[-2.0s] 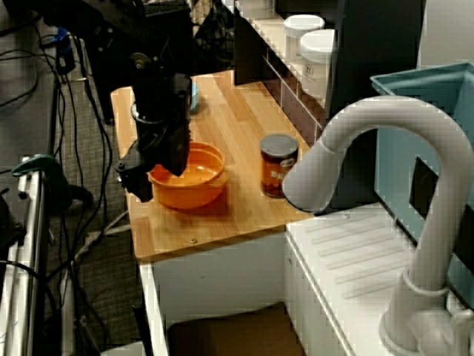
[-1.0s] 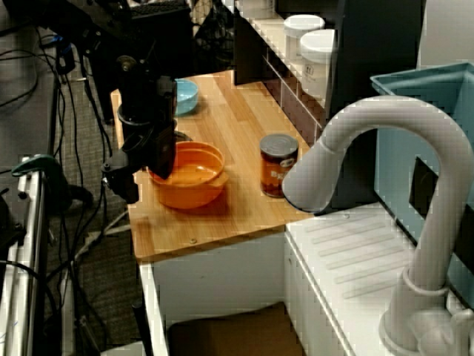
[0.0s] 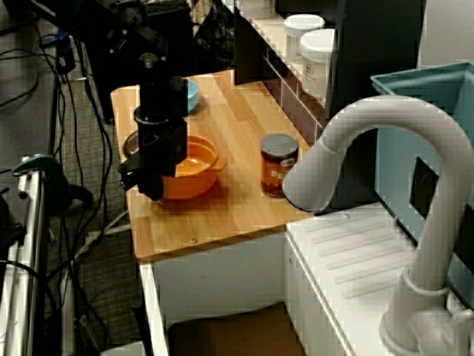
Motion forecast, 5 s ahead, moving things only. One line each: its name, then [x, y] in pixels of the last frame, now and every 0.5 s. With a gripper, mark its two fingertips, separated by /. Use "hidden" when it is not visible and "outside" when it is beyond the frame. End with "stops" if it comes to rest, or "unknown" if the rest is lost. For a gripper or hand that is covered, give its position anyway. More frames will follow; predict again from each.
orange pot: [182, 168] [174, 149] [170, 105] [171, 58] [188, 27] [197, 9] [204, 34] [211, 71] [209, 92] [211, 108] [223, 120]
black robot gripper: [156, 198]/[167, 180] [143, 173]/[156, 154] [136, 127]/[150, 107] [133, 82]/[146, 62] [155, 54]/[165, 31] [164, 36]/[173, 12] [178, 60]/[186, 37] [191, 100]/[199, 79] [192, 120]/[200, 100] [196, 135]/[204, 116] [205, 148]/[216, 126]

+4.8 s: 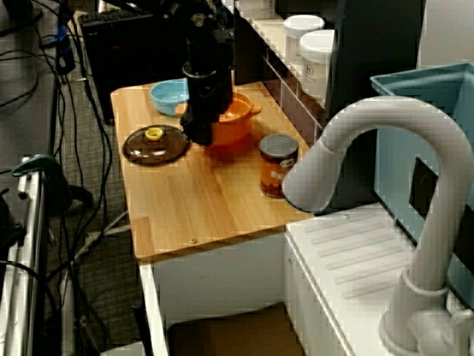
light blue bowl: [175, 97] [175, 97] [175, 97] [175, 97] [175, 97] [175, 97] [175, 97] [175, 97] [174, 98] [176, 93] [181, 81]
black robot gripper: [204, 145]/[212, 126] [206, 154]/[221, 127] [199, 148]/[218, 120] [182, 123]/[197, 102] [171, 106]/[183, 87] [164, 95]/[174, 78] [176, 109]/[179, 88] [176, 117]/[180, 97] [175, 118]/[177, 102] [176, 111]/[177, 98] [179, 98]/[181, 85]

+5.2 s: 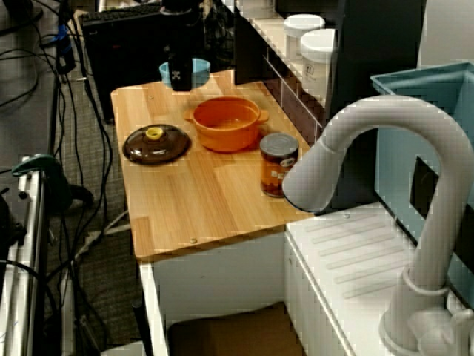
light blue bowl: [184, 74] [190, 59] [194, 51] [198, 54] [202, 83] [200, 125] [194, 162] [190, 172] [188, 175] stops
black robot gripper: [181, 91]/[184, 79] [183, 76]/[186, 64] [184, 69]/[189, 56] [182, 76]/[190, 58] [182, 106]/[192, 88] [179, 149]/[189, 132] [173, 188]/[184, 171] [165, 187]/[181, 170] [155, 171]/[180, 152] [148, 153]/[178, 133] [149, 134]/[171, 115]

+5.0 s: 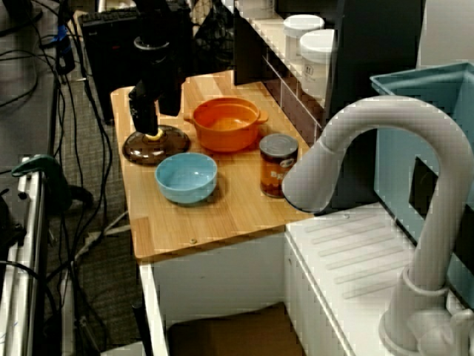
tinted lid with yellow knob: [156, 144] [156, 144] [156, 144] [153, 146] [150, 149] [148, 145] [160, 126] [183, 102] [203, 101] [218, 101] [224, 104]
black robot gripper: [149, 134]/[171, 115] [150, 137]/[171, 117] [142, 146]/[164, 126] [137, 150]/[156, 131] [140, 145]/[152, 134] [138, 141]/[151, 130] [150, 122]/[163, 111] [173, 98]/[185, 87] [193, 97]/[205, 86] [209, 97]/[220, 85] [216, 99]/[226, 88]

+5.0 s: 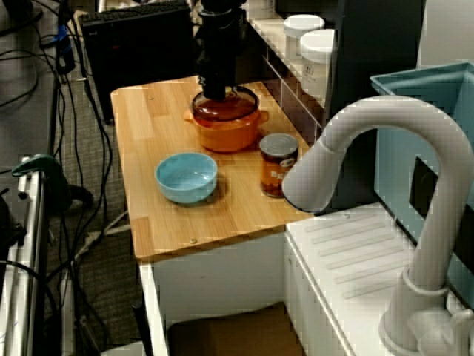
black robot gripper: [216, 99]/[226, 88] [218, 103]/[228, 90] [218, 105]/[228, 92] [215, 110]/[227, 94] [210, 115]/[226, 94] [206, 109]/[222, 89] [202, 104]/[220, 86] [193, 102]/[211, 85] [178, 100]/[198, 82] [171, 120]/[185, 100] [175, 136]/[179, 112]

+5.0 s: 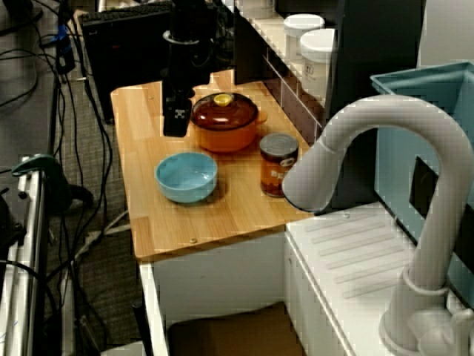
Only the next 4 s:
light blue bowl: [187, 177] [187, 177] [187, 177] [184, 177] [179, 175] [174, 161] [171, 148] [170, 136] [169, 124]
black robot gripper: [175, 136]/[179, 112] [187, 147]/[181, 126] [170, 180]/[164, 156] [169, 178]/[162, 156] [173, 162]/[166, 144] [169, 149]/[161, 130] [169, 138]/[161, 121] [173, 126]/[164, 110] [178, 113]/[168, 100]

